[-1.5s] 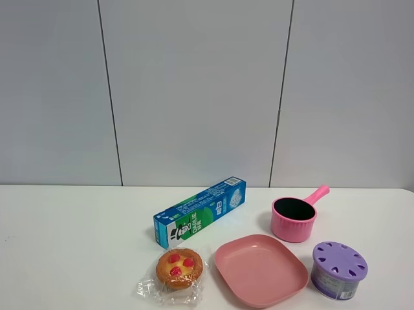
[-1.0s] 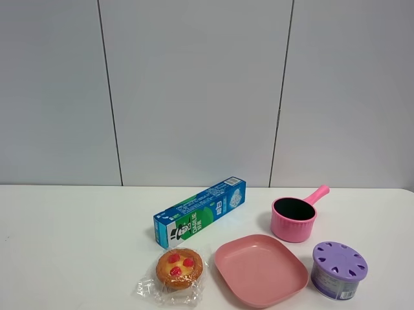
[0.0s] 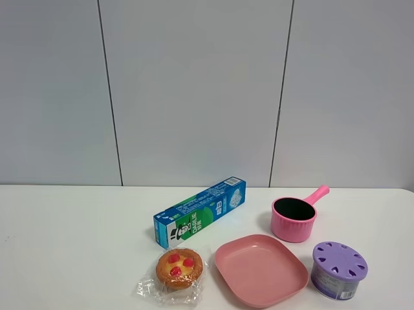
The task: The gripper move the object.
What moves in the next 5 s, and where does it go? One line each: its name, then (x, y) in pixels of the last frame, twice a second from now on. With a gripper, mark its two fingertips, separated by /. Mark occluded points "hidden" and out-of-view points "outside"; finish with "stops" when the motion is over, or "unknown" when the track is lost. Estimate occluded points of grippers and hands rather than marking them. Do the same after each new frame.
black robot gripper: outside outside outside outside outside (16, 132)/(13, 130) (114, 170)/(111, 168) (152, 217)/(147, 214) (169, 233)/(161, 226) (186, 249)/(174, 238) (195, 259)/(175, 243)

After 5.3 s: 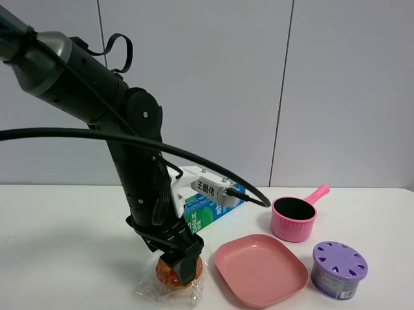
plastic-wrapped fruit tart: (177, 272) (177, 272) (177, 272) (177, 272) (178, 272) (178, 273) (179, 273) (178, 271) (177, 269) (177, 246) (186, 236)
black robot gripper: (190, 282)/(171, 264) (193, 278)/(174, 262) (197, 278)/(178, 262) (198, 284)/(179, 265) (199, 287)/(179, 267) (201, 290)/(178, 269) (202, 294)/(178, 271) (195, 286)/(179, 271) (191, 282)/(179, 269) (192, 259)/(179, 247) (201, 249)/(187, 238)

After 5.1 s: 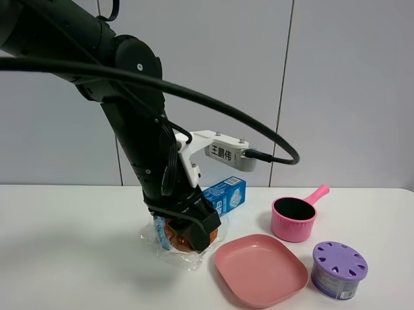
plastic-wrapped fruit tart: (189, 235) (240, 210) (268, 227) (267, 242) (266, 246) (260, 255) (257, 259) stops
black robot gripper: (204, 249)/(190, 237) (257, 222)/(241, 211) (285, 241)/(270, 230) (283, 255)/(269, 244) (283, 261)/(268, 249) (288, 264)/(265, 247) (263, 240)/(234, 220) (220, 201)/(189, 179) (188, 170)/(154, 149) outside outside

